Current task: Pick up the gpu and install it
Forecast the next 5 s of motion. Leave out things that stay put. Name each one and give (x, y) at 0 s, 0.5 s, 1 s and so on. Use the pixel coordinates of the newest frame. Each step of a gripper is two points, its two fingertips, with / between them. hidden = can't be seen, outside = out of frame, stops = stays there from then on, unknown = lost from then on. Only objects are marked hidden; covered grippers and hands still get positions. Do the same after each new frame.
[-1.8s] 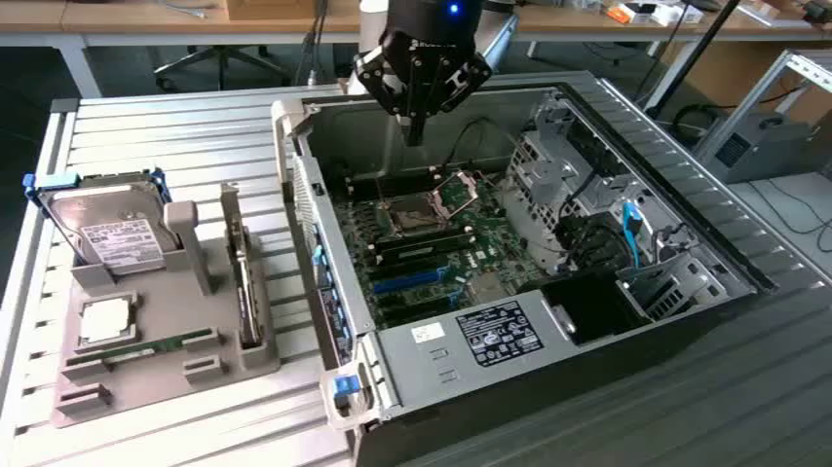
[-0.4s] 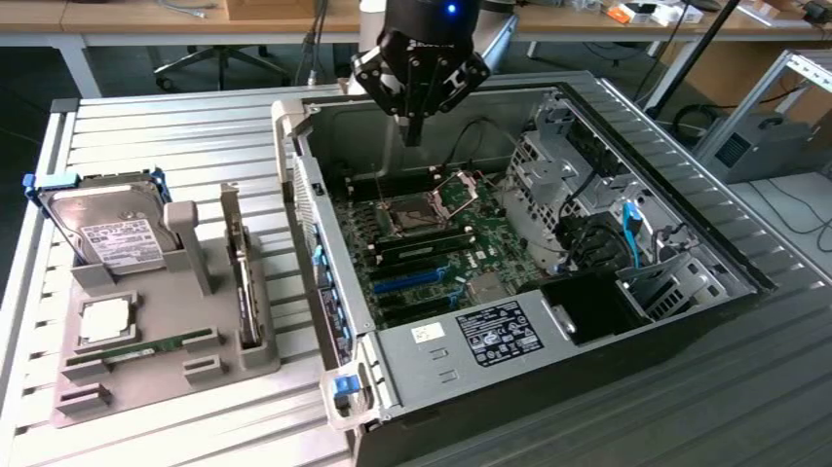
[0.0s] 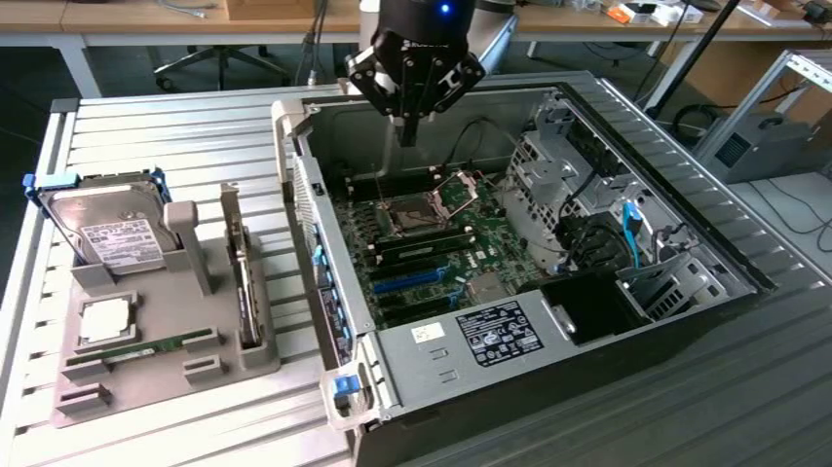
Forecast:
gripper: (405, 136)/(405, 136) (399, 137)/(399, 137) (392, 138)/(391, 138) (381, 139)/(381, 139) (370, 140)/(369, 140) (353, 142)/(352, 142) (332, 144)/(331, 144) (314, 146)/(313, 146) (300, 147)/(300, 147) (286, 148)/(285, 148) (270, 149)/(269, 149)

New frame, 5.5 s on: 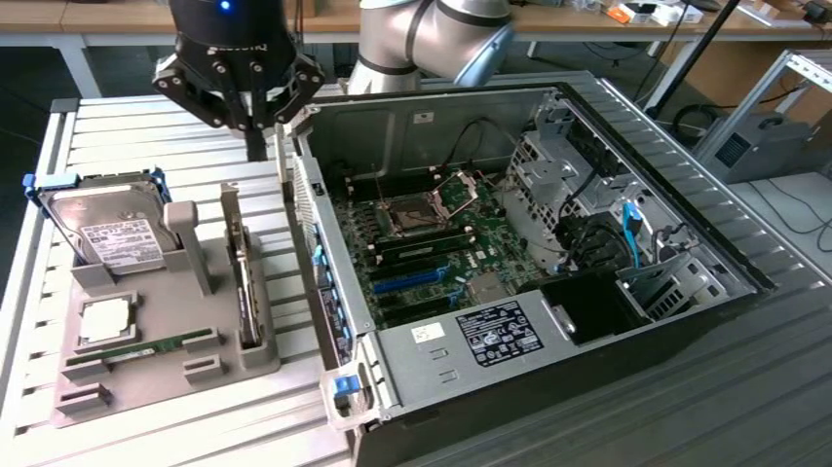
gripper: (257, 151)/(256, 151) (238, 152)/(237, 152) (224, 154)/(223, 154) (212, 155)/(212, 155) (211, 155)/(210, 155) (210, 157)/(209, 157) (209, 165)/(209, 165) (210, 171)/(209, 171) (211, 178)/(210, 178) (211, 184)/(210, 184) (211, 190)/(210, 190)

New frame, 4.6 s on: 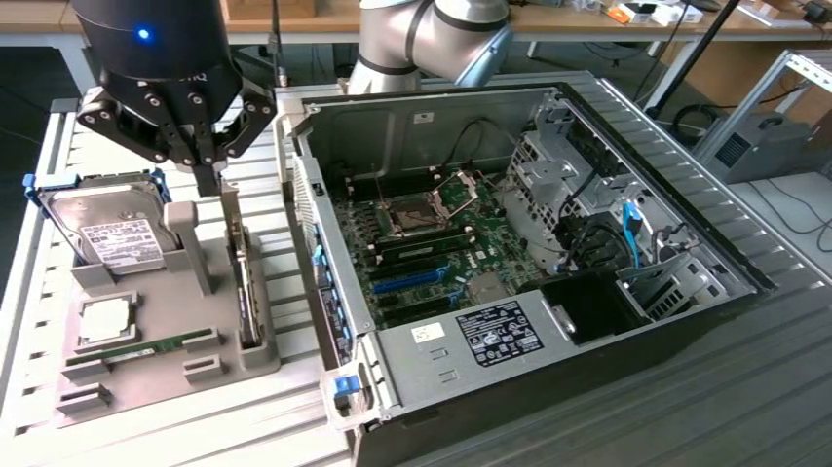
gripper: (211, 185)/(210, 185) (211, 191)/(211, 191) (212, 193)/(211, 193) (212, 193)/(211, 193) (212, 193)/(211, 193) (228, 191)/(194, 195) (235, 190)/(186, 195) (236, 196)/(188, 201) (238, 204)/(191, 209) (240, 213)/(194, 218) (242, 219)/(197, 225)

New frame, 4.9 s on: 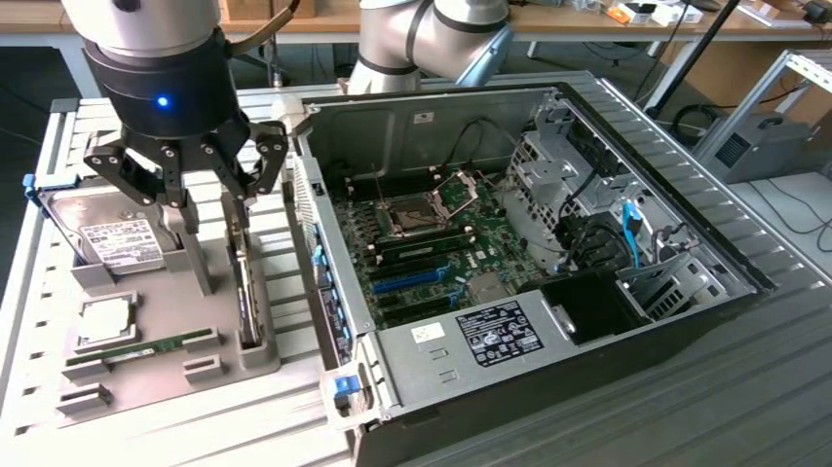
gripper: (242, 218)/(196, 224) (243, 225)/(199, 231) (246, 234)/(202, 240) (247, 241)/(205, 246) (249, 247)/(207, 252) (251, 256)/(210, 261) (253, 263)/(213, 268) (253, 264)/(214, 270) (256, 266)/(217, 271) (258, 272)/(220, 277) (261, 273)/(223, 279)

